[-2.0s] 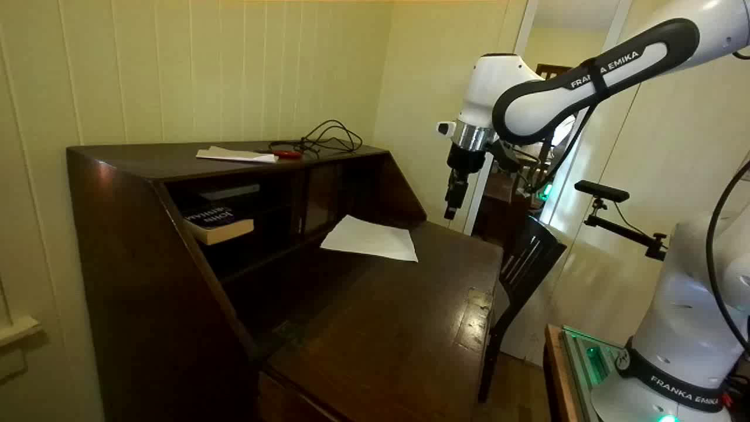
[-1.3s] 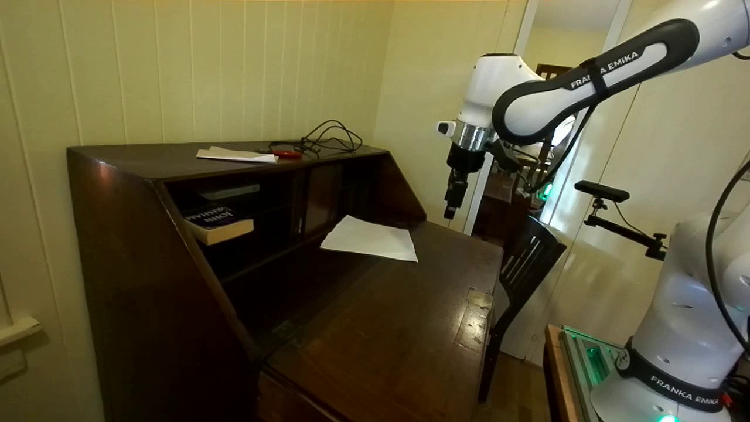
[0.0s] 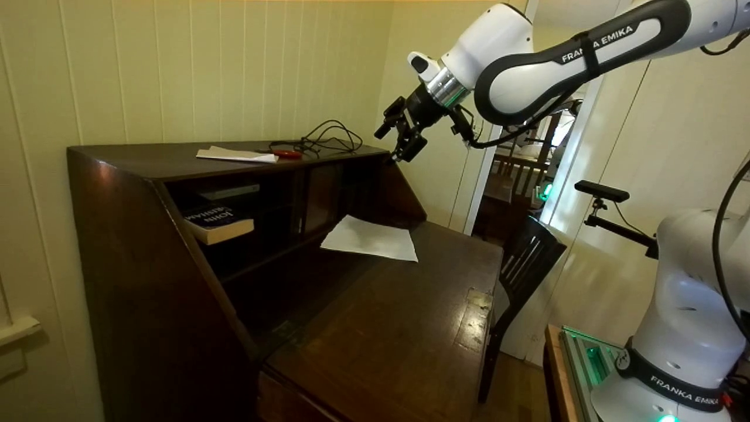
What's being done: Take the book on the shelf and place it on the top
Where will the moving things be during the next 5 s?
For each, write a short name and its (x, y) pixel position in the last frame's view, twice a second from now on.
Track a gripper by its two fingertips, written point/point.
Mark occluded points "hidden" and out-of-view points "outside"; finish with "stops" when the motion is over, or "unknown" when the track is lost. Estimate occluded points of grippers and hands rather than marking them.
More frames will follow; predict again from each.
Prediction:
gripper: (377, 138)/(385, 163) (345, 166)/(364, 197) (319, 201)/(346, 229) (310, 206)/(339, 230) (286, 202)/(313, 234) (286, 205)/(308, 241) (284, 209)/(308, 245) (272, 198)/(295, 236) (274, 206)/(288, 247) stops

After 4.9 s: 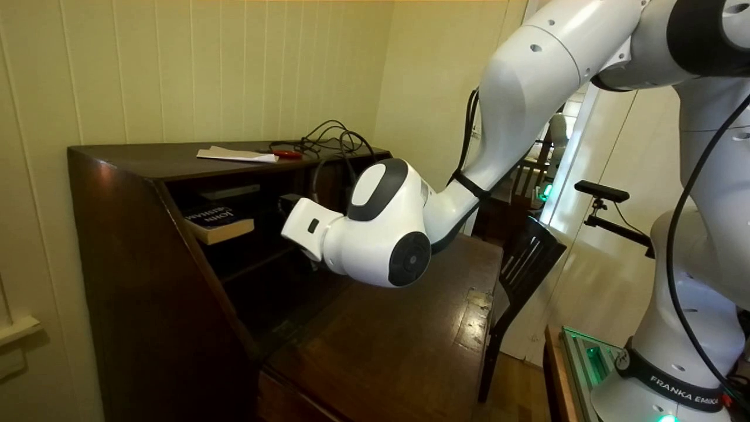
thick paperback book: (211, 223) (211, 223) (211, 223) (211, 223) (211, 223) (225, 222) (257, 220) (307, 204) (346, 175) (335, 152) (325, 129)
gripper: (276, 211)/(285, 251) (272, 208)/(281, 248) (252, 209)/(261, 248) (227, 211)/(235, 250) (217, 213)/(221, 236) (215, 215)/(218, 228) (246, 221)/(249, 235) (328, 200)/(330, 213) (396, 162)/(394, 175) (403, 126)/(399, 139) (347, 127)/(344, 141)

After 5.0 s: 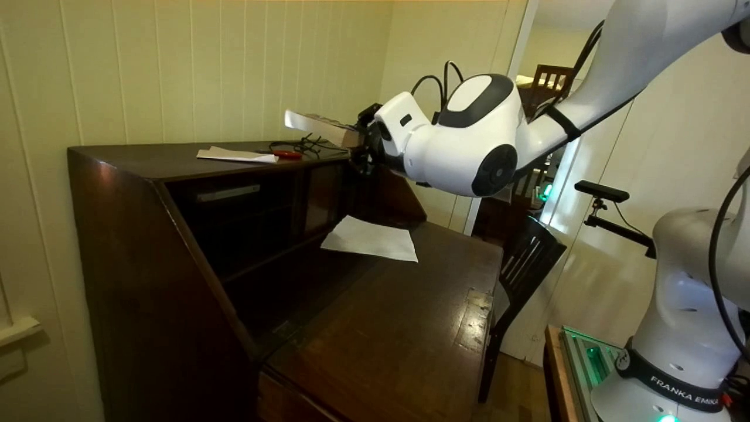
thick paperback book: (325, 129) (312, 136) (304, 134) (283, 139) (259, 149) (241, 154) (224, 157) (206, 160) stops
gripper: (347, 127)/(344, 141) (336, 135)/(333, 149) (343, 130)/(342, 143) (309, 134)/(309, 149) (280, 144)/(281, 159) (273, 149)/(274, 163) (251, 159)/(252, 174) (233, 155)/(234, 170) (223, 153)/(225, 170) (217, 150)/(224, 191) (251, 154)/(262, 198)

